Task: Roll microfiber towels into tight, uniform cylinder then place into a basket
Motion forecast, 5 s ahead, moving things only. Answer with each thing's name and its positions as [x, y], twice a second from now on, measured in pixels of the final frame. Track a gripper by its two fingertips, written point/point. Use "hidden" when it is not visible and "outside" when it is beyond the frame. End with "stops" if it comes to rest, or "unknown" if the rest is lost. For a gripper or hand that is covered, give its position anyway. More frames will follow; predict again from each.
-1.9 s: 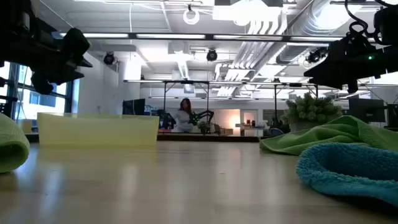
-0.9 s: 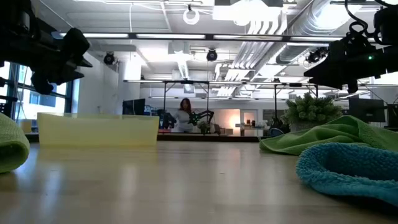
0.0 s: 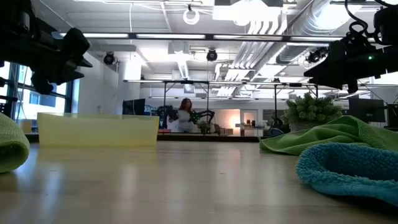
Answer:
left gripper: [93, 66]/[84, 76] [93, 66]/[84, 76] [93, 66]/[84, 76] [93, 66]/[84, 76] [93, 66]/[84, 76] [91, 66]/[82, 76] [93, 40]/[89, 51] [95, 7]/[98, 19] outside outside outside
right gripper: [304, 74]/[308, 81] [304, 74]/[308, 81] [304, 74]/[308, 81] [304, 74]/[308, 81] [304, 74]/[308, 81] [304, 74]/[308, 81] [304, 75]/[309, 81] [305, 75]/[310, 80] [303, 62]/[307, 68] [301, 45]/[304, 53] [299, 28]/[302, 39]

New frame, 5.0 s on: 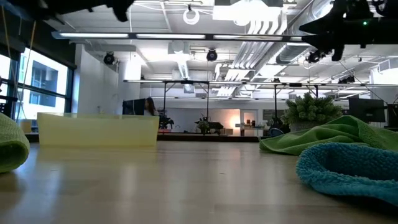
green microfiber towel: [336, 136] [336, 136] [336, 136] [336, 136] [335, 138] [323, 136] [273, 124] [249, 118] [245, 124] [242, 127] [241, 127]
left gripper: outside outside [208, 0]/[210, 1] [208, 0]/[210, 1] [208, 0]/[210, 1] [208, 3]/[209, 9] [209, 25]/[207, 38] [222, 67]/[217, 74] [238, 95]/[238, 98] [246, 122]/[244, 124] [241, 123]/[239, 126]
right gripper: [299, 28]/[302, 39] [314, 63]/[317, 70] [329, 98]/[333, 101] [336, 118]/[341, 119] [344, 127]/[349, 128] [334, 121]/[338, 122] [272, 82]/[275, 84] [248, 68]/[251, 70] [239, 81]/[242, 83] [237, 86]/[240, 88] [237, 86]/[240, 88]

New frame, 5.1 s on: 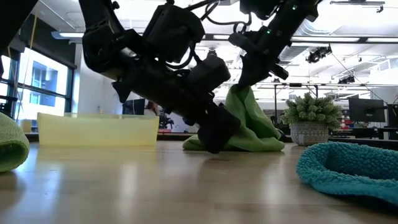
green microfiber towel: [241, 128] [241, 126] [225, 105] [213, 101] [201, 97] [192, 95] [196, 99] [200, 102] [205, 104] [207, 103] [210, 103]
left gripper: [239, 122]/[238, 125] [243, 72]/[242, 76] [217, 35]/[215, 39] [208, 28]/[206, 32] [200, 21]/[198, 25] [193, 17]/[191, 21] [196, 24]/[194, 28] [199, 31]/[196, 34] [201, 36]/[199, 40] stops
right gripper: [238, 86]/[241, 88] [244, 92]/[247, 94] [235, 69]/[238, 71] [235, 76]/[238, 79] [236, 83]/[238, 87] [235, 88]/[239, 93] [230, 84]/[238, 89] [225, 80]/[237, 85] [225, 81]/[240, 85] [241, 99]/[255, 103] [258, 120]/[272, 124]

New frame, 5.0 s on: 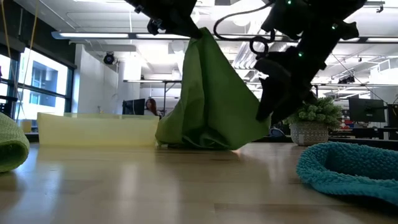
green microfiber towel: [210, 103] [211, 104] [210, 100] [212, 90] [215, 85] [219, 83] [222, 81] [216, 77] [215, 78] [232, 87] [234, 104]
left gripper: [202, 34]/[200, 37] [202, 34]/[200, 37] [204, 28]/[201, 32] [199, 8]/[196, 12] [197, 0]/[195, 3] [199, 0]/[196, 2] [200, 0]/[197, 0] [194, 3]/[192, 5] [194, 12]/[192, 16] [203, 10]/[200, 14] [197, 13]/[194, 17]
right gripper: [258, 120]/[272, 124] [262, 121]/[266, 123] [262, 100]/[266, 101] [266, 49]/[269, 51] [268, 27]/[271, 29] [270, 24]/[273, 25] [271, 21]/[274, 22] [264, 23]/[267, 24] [264, 32]/[267, 34] [287, 35]/[291, 35] [323, 79]/[328, 80]

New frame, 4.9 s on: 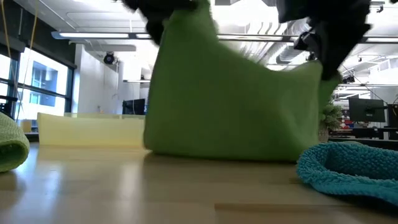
green microfiber towel: [233, 101] [237, 116] [242, 132] [244, 138] [245, 140] [245, 142] [244, 145] [243, 144] [242, 144] [245, 146] [249, 148]
left gripper: [198, 4]/[195, 8] [192, 48]/[189, 52] [187, 91]/[184, 94] [186, 108]/[183, 110] [185, 115]/[182, 118] [184, 122]/[181, 124] [183, 127]/[180, 129] [183, 126]/[180, 128] [183, 123]/[180, 125] [186, 122]/[183, 124] [190, 123]/[187, 124]
right gripper: [323, 78]/[328, 80] [323, 80]/[329, 82] [323, 98]/[328, 98] [308, 115]/[312, 116] [295, 127]/[299, 127] [292, 136]/[295, 136] [286, 136]/[289, 136] [285, 136]/[288, 136] [285, 136]/[288, 136] [283, 130]/[287, 132] [280, 121]/[287, 126]

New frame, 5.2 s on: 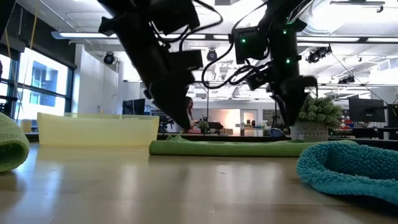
green microfiber towel: [249, 148] [243, 148] [219, 149] [218, 149] [216, 149] stops
left gripper: [190, 128]/[187, 129] [184, 143]/[180, 144] [183, 143]/[176, 145] [183, 137]/[180, 138] [167, 145]/[163, 147] [165, 138]/[160, 141] [159, 141]/[153, 144] [165, 143]/[158, 146] [166, 138]/[157, 141] [145, 136]/[130, 140] [116, 134]/[93, 140]
right gripper: [286, 125]/[292, 126] [301, 142]/[308, 143] [272, 138]/[276, 140] [269, 132]/[273, 133] [276, 142]/[281, 144] [246, 127]/[249, 129] [241, 133]/[245, 134] [247, 144]/[251, 146] [253, 135]/[258, 139] [255, 131]/[261, 138] [254, 135]/[261, 144]

